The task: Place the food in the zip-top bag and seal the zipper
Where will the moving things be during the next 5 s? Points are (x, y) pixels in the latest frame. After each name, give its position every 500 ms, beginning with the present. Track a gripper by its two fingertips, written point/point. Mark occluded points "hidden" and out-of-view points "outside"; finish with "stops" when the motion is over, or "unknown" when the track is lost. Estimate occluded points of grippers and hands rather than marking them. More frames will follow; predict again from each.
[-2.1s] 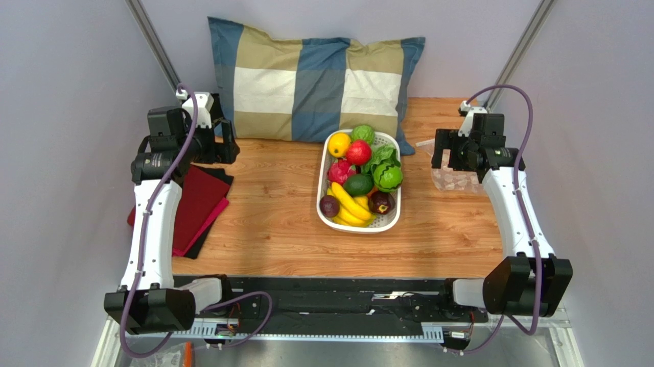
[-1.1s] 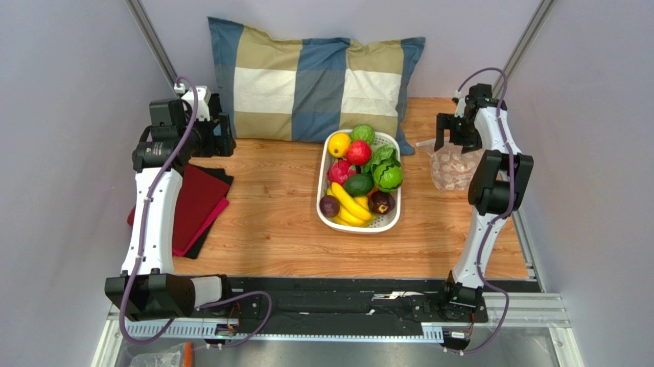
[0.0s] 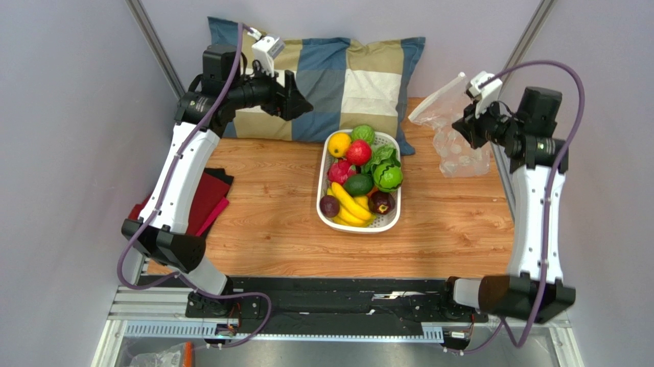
clear polka-dot zip-top bag: (455, 129) (430, 138) (415, 144) (411, 150) (410, 152) (408, 153) (396, 152) (298, 142) (255, 151) (267, 172) (274, 167)
robot's left gripper: (294, 97)/(313, 106) (352, 119)/(362, 124) (380, 138)/(387, 139) (378, 139)/(385, 138) (373, 134)/(380, 132) (383, 139)/(386, 138) (379, 143)/(379, 143) (275, 123)/(275, 123) (264, 164)/(264, 164) (290, 159)/(290, 159) (290, 149)/(290, 149)
robot's right gripper: (454, 124)/(454, 124) (431, 158)/(431, 158) (416, 167)/(416, 167) (413, 172)/(413, 172) (412, 172)/(412, 172) (412, 173)/(412, 173) (406, 172)/(407, 169) (384, 131)/(400, 100) (327, 124)/(338, 119) (294, 146)/(308, 149) (298, 159)/(309, 162)

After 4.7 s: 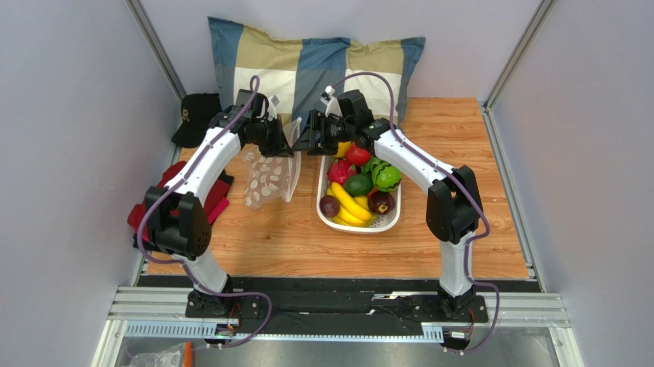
clear polka-dot zip-top bag: (273, 169) (275, 166) (278, 166) (280, 165) (276, 167) (277, 176) (267, 189) (272, 187) (274, 187) (276, 185) (281, 182)
red apple: (359, 153) (359, 153) (359, 153) (359, 153) (359, 153) (359, 153) (359, 153) (359, 153) (359, 154) (359, 154) (343, 143)
robot's left gripper: (293, 154)/(293, 154) (292, 149)/(292, 149) (292, 149)/(292, 149) (290, 147)/(290, 147) (238, 158)/(238, 158) (251, 171)/(251, 171) (272, 176)/(272, 176) (278, 172)/(278, 172) (280, 171)/(280, 171) (282, 170)/(282, 170) (285, 168)/(285, 168)
robot's right gripper: (293, 149)/(307, 153) (296, 156)/(307, 160) (291, 152)/(301, 156) (295, 153)/(296, 154) (311, 164)/(311, 164) (313, 173)/(315, 172) (319, 168)/(337, 159) (349, 146)/(370, 130) (348, 161)/(367, 145) (350, 163)/(368, 147) (341, 158)/(355, 145)

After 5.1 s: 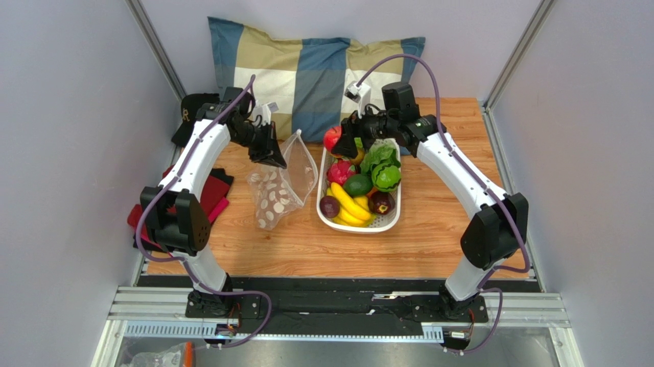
clear polka-dot zip-top bag: (283, 181) (284, 179) (287, 178) (300, 168) stops
red apple: (337, 139) (314, 161) (304, 172) (296, 183) (299, 187) (300, 188) (300, 188) (300, 188) (297, 191) (289, 198) (287, 199)
small striped green watermelon: (386, 176) (386, 176) (386, 176) (386, 176) (386, 176) (386, 176) (386, 176) (362, 150) (309, 162) (307, 182) (302, 183)
robot's left gripper: (286, 166)/(286, 166) (292, 163)/(292, 163) (297, 159)/(297, 159) stops
robot's right gripper: (332, 151)/(344, 138) (300, 179)/(307, 163) (310, 183)/(319, 161) (330, 184)/(341, 159) (371, 172)/(387, 149) (380, 186)/(397, 167) (380, 189)/(395, 173) (360, 164)/(373, 147) (305, 176)/(312, 156) (320, 181)/(330, 159) (372, 160)/(391, 146)

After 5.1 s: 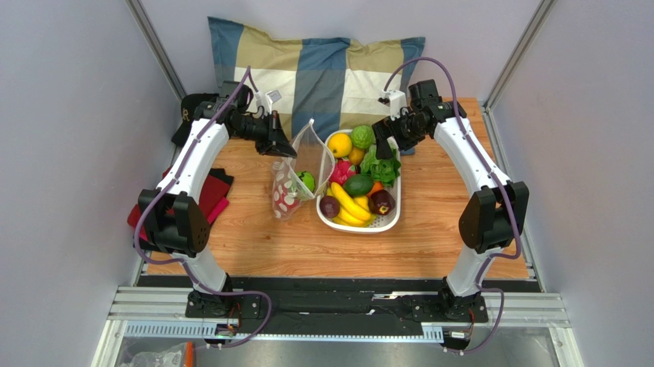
bumpy light green custard apple: (363, 137) (363, 137) (363, 137) (357, 131) (340, 127) (311, 154) (316, 172) stops
yellow lemon: (339, 145) (339, 145) (339, 145) (340, 146) (342, 147) (342, 147) (342, 147) (342, 147) (343, 147) (341, 119) (313, 146)
robot's right gripper: (377, 157)/(398, 145) (361, 137)/(383, 128) (352, 140)/(374, 131) (360, 140)/(377, 131) (327, 136)/(339, 123) (307, 162)/(318, 142) (332, 130)/(351, 117) (333, 144)/(353, 132) (336, 154)/(351, 143) (338, 125)/(353, 114) (308, 158)/(317, 145)

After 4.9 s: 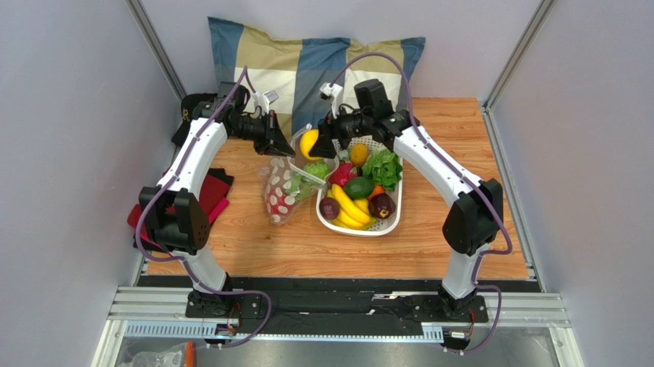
clear polka-dot zip-top bag: (296, 176) (296, 175) (299, 172) (300, 172) (297, 167) (291, 165) stops
red apple: (280, 202) (280, 201) (282, 199) (287, 201) (297, 199) (303, 198) (292, 199) stops
small striped green watermelon: (296, 186) (296, 185) (300, 183) (304, 182) (308, 181) stops
bumpy light green custard apple: (316, 172) (317, 172) (319, 169) (321, 167) (310, 171) (289, 175) (280, 175) stops
yellow lemon: (314, 145) (308, 150) (287, 168) (286, 173) (296, 169) (301, 165) (292, 165) (295, 169) stops
robot's left gripper: (295, 154)/(295, 154) (296, 152)/(296, 152) (296, 149)/(296, 149) (296, 149)/(296, 149) (265, 153)/(265, 153) (262, 155)/(262, 155) (263, 154)/(263, 154) (266, 161)/(266, 161) (270, 160)/(270, 160) stops
robot's right gripper: (311, 152)/(320, 139) (300, 160)/(312, 145) (325, 144)/(339, 130) (338, 163)/(340, 163) (321, 152)/(321, 152) (317, 149)/(317, 149) (316, 159)/(316, 159) (319, 160)/(319, 160) (336, 158)/(351, 150) (370, 153)/(393, 144) (374, 163)/(396, 157)

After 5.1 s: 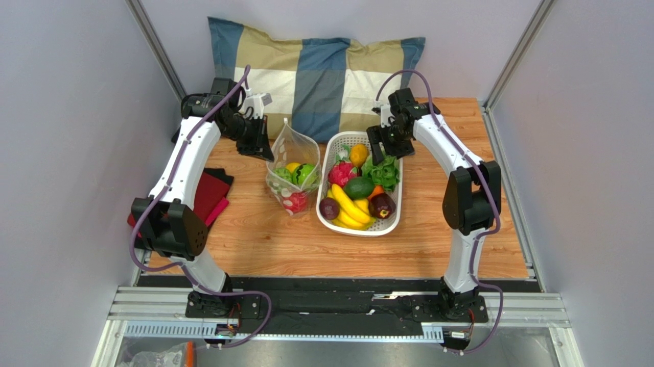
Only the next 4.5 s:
red apple: (295, 201) (295, 201) (295, 201) (295, 201) (295, 201) (295, 201) (295, 201) (295, 201) (288, 198) (279, 201)
small striped green watermelon: (306, 176) (306, 176) (306, 176) (306, 176) (306, 176) (306, 176) (306, 176) (306, 177) (300, 179) (293, 186)
leafy green lettuce: (381, 169) (379, 163) (370, 155) (356, 156) (356, 157) (356, 157) (354, 140) (328, 141) (314, 168) (319, 181)
dark green avocado: (359, 188) (359, 188) (360, 187) (361, 187) (361, 187) (363, 187) (367, 187) (373, 182) (377, 178) (377, 178)
robot's left gripper: (274, 159)/(274, 159) (274, 159)/(274, 159) (274, 159)/(274, 159) (274, 159)/(274, 159) (275, 159)/(275, 159) (275, 159)/(275, 159) (275, 159)/(275, 159) (283, 159)/(283, 159) (284, 156)/(284, 156) (294, 165)/(294, 165)
robot's right gripper: (374, 164)/(393, 160) (381, 156)/(382, 156) (375, 140)/(375, 140) (353, 156)/(367, 143) (344, 157)/(361, 142) (346, 163)/(362, 148) (362, 146)/(363, 146) (325, 123)/(326, 122) (314, 170)/(315, 170) (318, 178)/(320, 178)

